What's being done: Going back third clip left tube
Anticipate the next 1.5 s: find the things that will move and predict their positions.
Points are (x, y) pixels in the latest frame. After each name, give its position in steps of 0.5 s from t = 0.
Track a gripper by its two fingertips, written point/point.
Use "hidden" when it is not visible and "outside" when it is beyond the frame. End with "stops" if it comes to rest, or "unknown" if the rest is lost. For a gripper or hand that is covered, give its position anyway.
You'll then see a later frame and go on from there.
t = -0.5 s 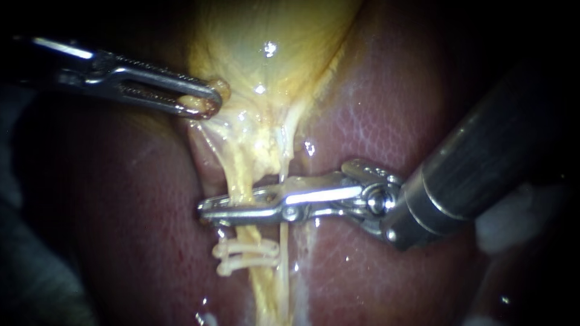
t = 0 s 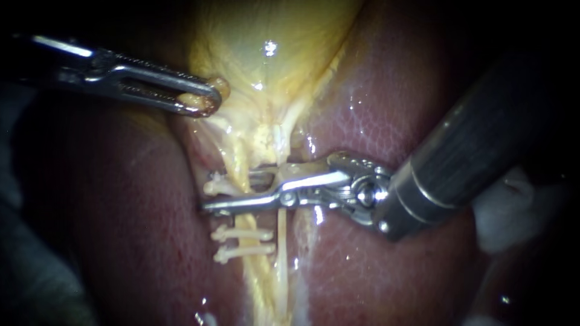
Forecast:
left gripper: (219, 103)/(217, 91) (218, 103)/(217, 91) (217, 101)/(216, 90) (237, 106)/(235, 94)
right gripper: (203, 209)/(216, 178) (250, 221)/(254, 176) (327, 225)/(329, 165) (342, 221)/(343, 161)

